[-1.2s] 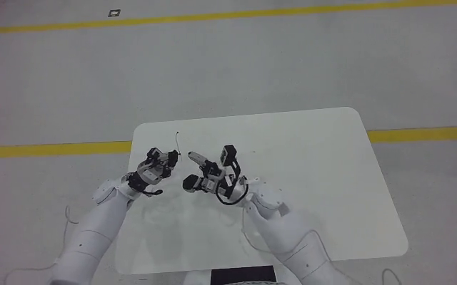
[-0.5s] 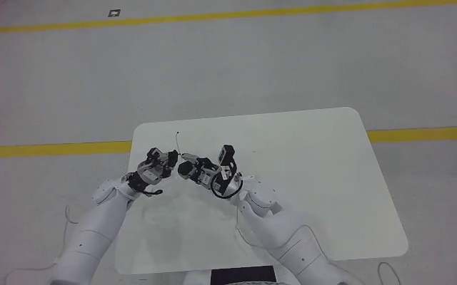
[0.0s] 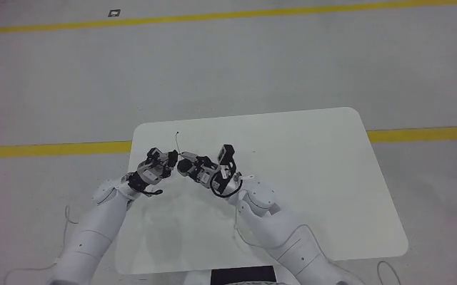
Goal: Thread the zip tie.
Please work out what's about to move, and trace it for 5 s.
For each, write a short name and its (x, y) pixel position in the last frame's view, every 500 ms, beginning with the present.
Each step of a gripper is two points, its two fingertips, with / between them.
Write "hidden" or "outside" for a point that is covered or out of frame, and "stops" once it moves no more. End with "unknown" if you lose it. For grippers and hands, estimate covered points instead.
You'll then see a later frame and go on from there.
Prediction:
black zip tie: (178, 147) (176, 147) (175, 147) (175, 147) (175, 147) (176, 149) (180, 153) (184, 153) (187, 152) (189, 152) (192, 151)
robot's right gripper: (183, 152)/(179, 162) (183, 155)/(183, 155) (186, 154)/(186, 154) (188, 154)/(187, 154) (186, 154)/(186, 154) (187, 154)/(187, 155) (192, 152)/(192, 152) (199, 148)/(199, 148) (202, 147)/(202, 147) (205, 146)/(205, 146) (208, 144)/(208, 145)

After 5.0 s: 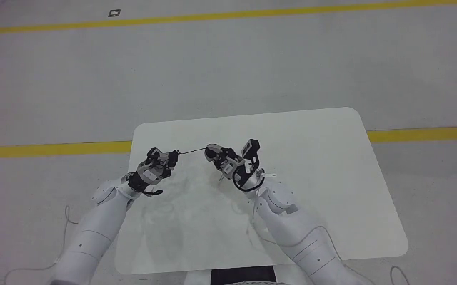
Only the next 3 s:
black zip tie: (192, 151) (193, 154) (193, 157) (193, 159) (194, 160) (200, 163) (202, 163)
robot's right gripper: (208, 144)/(208, 145) (211, 143)/(210, 143) (214, 142)/(214, 142) (228, 136)/(228, 136) (246, 124)/(226, 147) (275, 118)/(252, 136) (283, 116)/(260, 133)

